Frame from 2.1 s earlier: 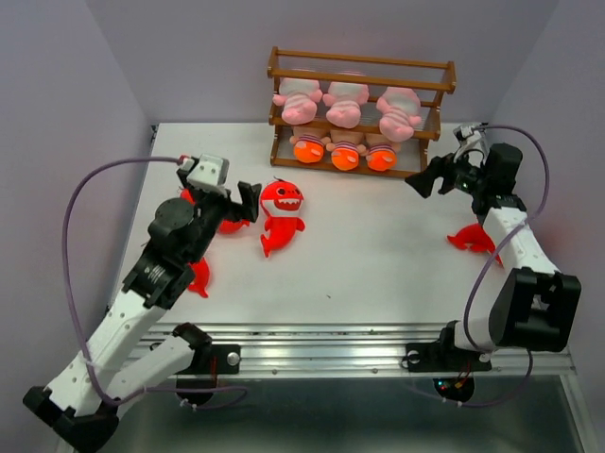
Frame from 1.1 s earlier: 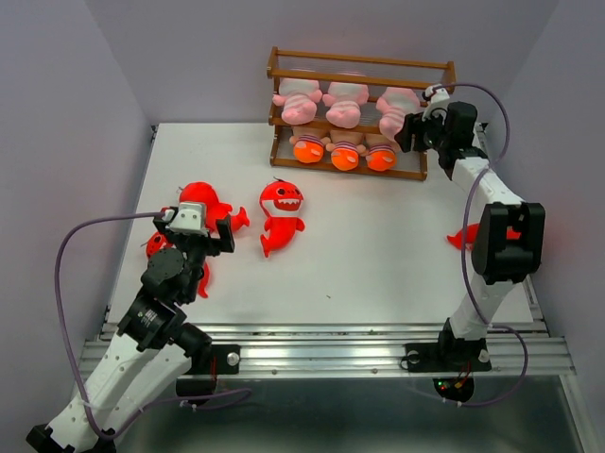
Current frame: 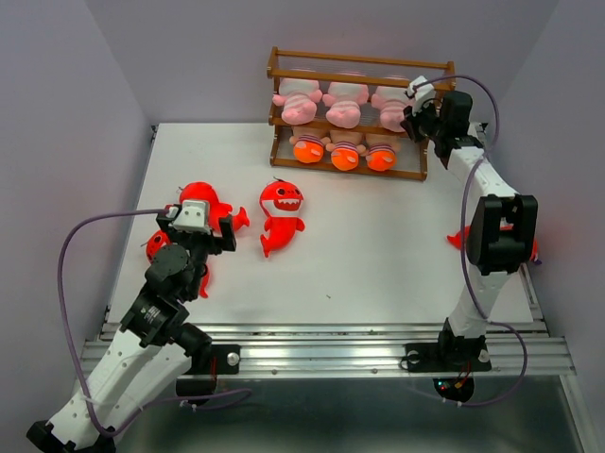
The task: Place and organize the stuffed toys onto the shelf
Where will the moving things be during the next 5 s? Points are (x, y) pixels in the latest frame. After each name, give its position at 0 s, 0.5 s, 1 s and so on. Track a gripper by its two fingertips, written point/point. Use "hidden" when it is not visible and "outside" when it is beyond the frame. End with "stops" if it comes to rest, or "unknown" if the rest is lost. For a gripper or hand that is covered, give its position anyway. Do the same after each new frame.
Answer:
red shark plush: (282, 215) (282, 215) (282, 215) (282, 215) (282, 215) (282, 215) (282, 215) (281, 215) (281, 216) (295, 236) (318, 233)
robot's left gripper: (192, 210)/(230, 214) (192, 210)/(230, 214) (192, 210)/(230, 214) (192, 210)/(230, 214) (192, 210)/(230, 214) (198, 210)/(235, 214) (255, 221)/(283, 221) (259, 217)/(283, 209) (269, 205)/(277, 202) (285, 225)/(285, 225) (309, 226)/(309, 225)
robot's right gripper: (401, 123)/(404, 121) (394, 124)/(398, 122) (398, 126)/(401, 124) (394, 129)/(402, 124) (389, 135)/(413, 120) (390, 135)/(417, 114) (373, 235)/(382, 210) (375, 247)/(384, 220) (375, 247)/(384, 220) (376, 278)/(373, 246) (346, 278)/(335, 243)

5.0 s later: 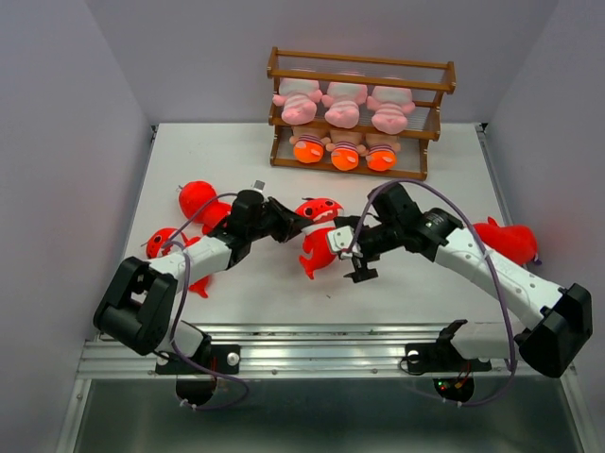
red shark plush: (320, 233) (316, 223) (312, 219) (306, 208) (301, 148) (299, 73) (300, 56) (303, 48) stops
robot's left gripper: (310, 222)/(311, 222) (307, 214)/(307, 214) (306, 213)/(306, 212) (275, 212)/(285, 190) (219, 198)/(246, 191) (203, 219)/(234, 217) stops
robot's right gripper: (343, 276)/(332, 241) (331, 255)/(328, 224) (325, 236)/(325, 233) (320, 224)/(320, 224) (308, 168)/(308, 168) (307, 80)/(307, 80) (302, 80)/(302, 80) (309, 70)/(309, 70) (307, 73)/(311, 65) (303, 86)/(315, 64) (304, 86)/(319, 58)

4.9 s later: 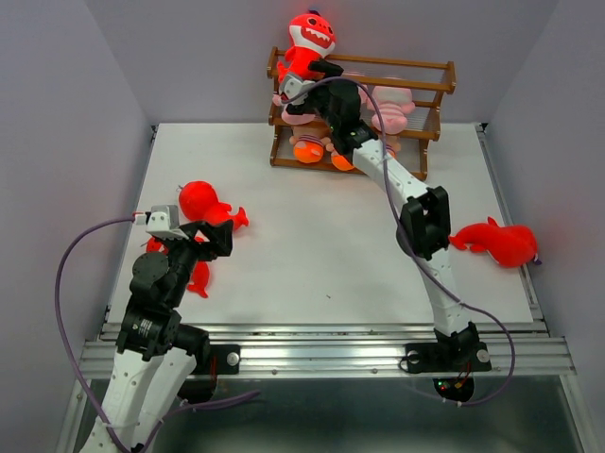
red shark plush: (210, 207) (210, 207) (210, 207) (210, 207) (211, 207) (215, 209) (233, 206) (297, 218) (337, 240) (346, 238) (348, 235)
robot's left gripper: (199, 221)/(231, 219) (198, 221)/(230, 219) (202, 221)/(233, 220) (232, 235)/(254, 222) (219, 234)/(238, 212) (217, 234)/(233, 218) (240, 225)/(242, 224) (298, 249)/(299, 249) (327, 268)/(328, 269) (338, 265)/(338, 266) (331, 243)/(342, 252)
robot's right gripper: (303, 87)/(318, 59) (312, 85)/(329, 55) (333, 153)/(348, 116) (346, 247)/(353, 217) (352, 252)/(359, 222) (352, 252)/(359, 221) (354, 249)/(362, 219) (358, 248)/(365, 217) (356, 236)/(364, 212) (357, 239)/(359, 221) (359, 226)/(359, 225)

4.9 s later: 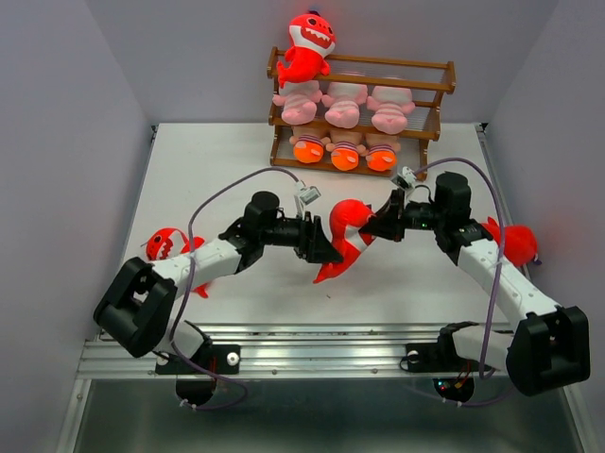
red shark plush: (348, 237) (352, 225) (355, 224) (356, 223) (356, 221) (353, 202) (344, 163) (351, 99) (353, 54) (346, 49) (349, 50)
robot's left gripper: (334, 250)/(343, 258) (311, 216)/(334, 232) (318, 234)/(343, 256) (324, 242)/(339, 255) (334, 246)/(334, 247) (322, 241)/(323, 242) (313, 188)/(314, 189) (325, 129)/(326, 129) (334, 82)/(335, 82) (330, 78)/(331, 78) (329, 78)/(330, 78)
robot's right gripper: (358, 227)/(358, 227) (364, 216)/(365, 216) (365, 218)/(366, 218) (367, 217)/(367, 217) (368, 217)/(369, 216) (372, 213)/(392, 199) (385, 203)/(411, 191) stops

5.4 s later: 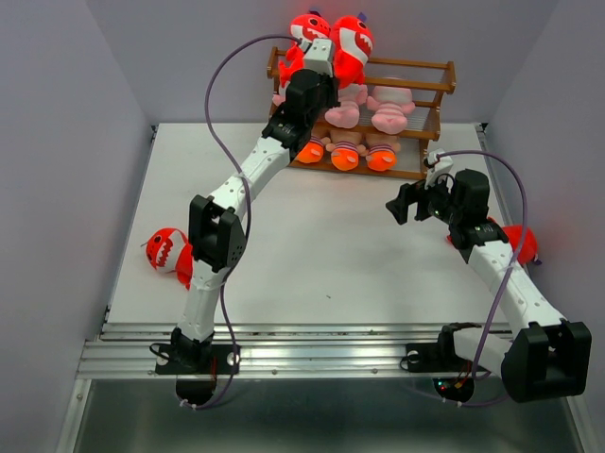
red shark plush: (498, 243) (498, 243) (498, 243) (498, 243) (498, 243) (498, 243) (498, 243) (497, 243) (495, 243) (493, 242) (483, 241)
robot's left gripper: (335, 80)/(336, 80) (335, 78)/(336, 78) (333, 80)/(338, 80) (327, 78)/(346, 78) (320, 78)/(350, 78) (310, 72)/(341, 73) (245, 111)/(282, 118) (233, 209)/(264, 221) (229, 212)/(260, 226) (230, 212)/(260, 226) (261, 226)/(283, 248)
robot's right gripper: (386, 203)/(412, 191) (386, 203)/(412, 191) (386, 203)/(412, 191) (387, 203)/(412, 191) (387, 203)/(413, 191) (388, 203)/(414, 190) (378, 220)/(397, 198) (400, 221)/(419, 197) (473, 248)/(492, 221) (510, 265)/(530, 241) (513, 252)/(514, 251)

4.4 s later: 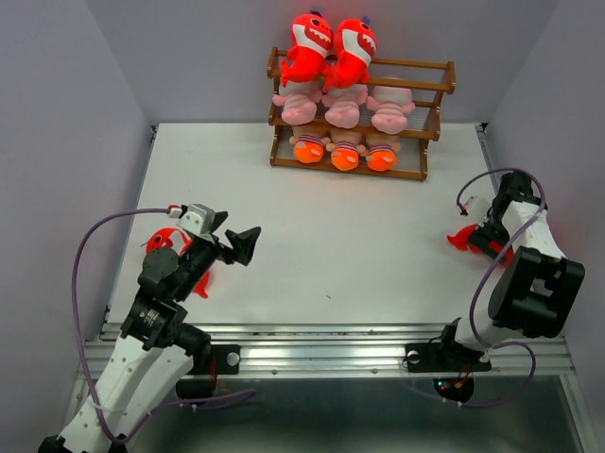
red shark plush: (494, 243) (489, 241) (446, 242) (372, 267) (362, 273) (360, 276) (354, 279) (337, 272) (316, 245) (316, 230) (322, 227)
robot's left gripper: (228, 212)/(260, 226) (253, 221)/(278, 242) (276, 228)/(294, 253) (322, 236)/(333, 271) (342, 254)/(342, 289) (349, 245)/(352, 277) (352, 265)/(352, 266) (319, 255)/(320, 256) (284, 236)/(284, 235) (290, 233)/(290, 232) (301, 228)/(301, 227)
robot's right gripper: (506, 263)/(527, 237) (518, 255)/(521, 253) (462, 253)/(463, 251) (383, 276)/(383, 273) (376, 281)/(376, 279) (373, 289)/(373, 286) (373, 288)/(373, 281) (369, 250)/(382, 222) (356, 262)/(360, 231) (342, 239)/(350, 215) (341, 225)/(345, 218)

